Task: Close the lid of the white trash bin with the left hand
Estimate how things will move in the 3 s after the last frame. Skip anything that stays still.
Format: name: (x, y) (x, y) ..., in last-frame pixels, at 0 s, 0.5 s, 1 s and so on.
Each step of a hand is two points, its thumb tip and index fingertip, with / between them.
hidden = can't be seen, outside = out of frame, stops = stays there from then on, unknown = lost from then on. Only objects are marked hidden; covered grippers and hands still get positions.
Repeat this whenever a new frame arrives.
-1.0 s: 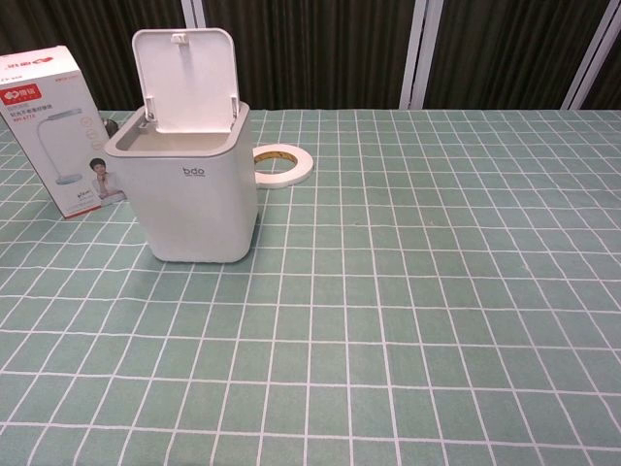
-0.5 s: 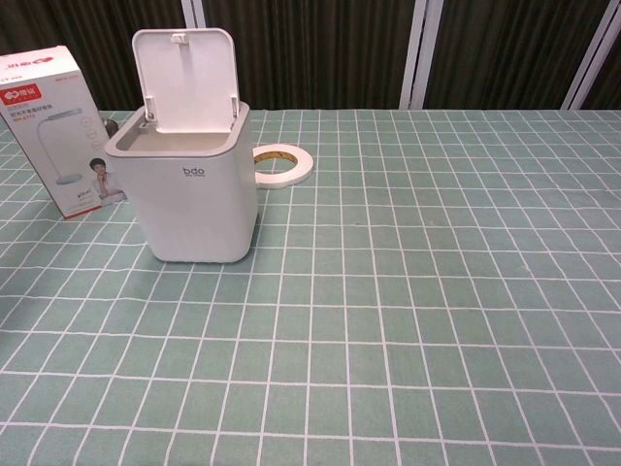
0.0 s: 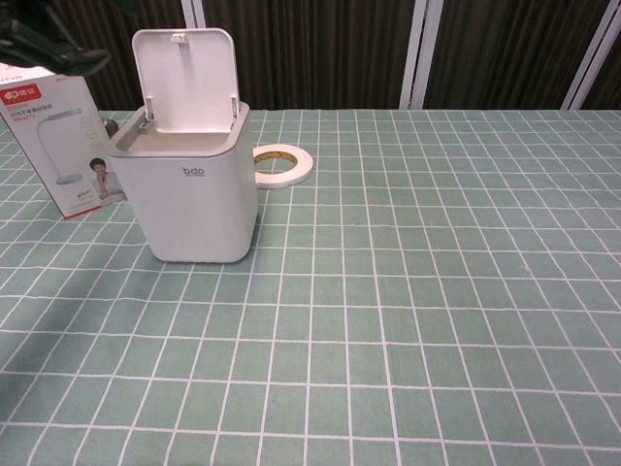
white trash bin lid: (187, 81) (187, 81) (184, 89) (181, 120) (185, 125) stops
left robot hand: (109, 55)/(136, 13) (206, 53)/(227, 20) (194, 89)/(226, 63) (141, 149)/(183, 119) (130, 157)/(177, 114) (102, 108)/(167, 29) outside

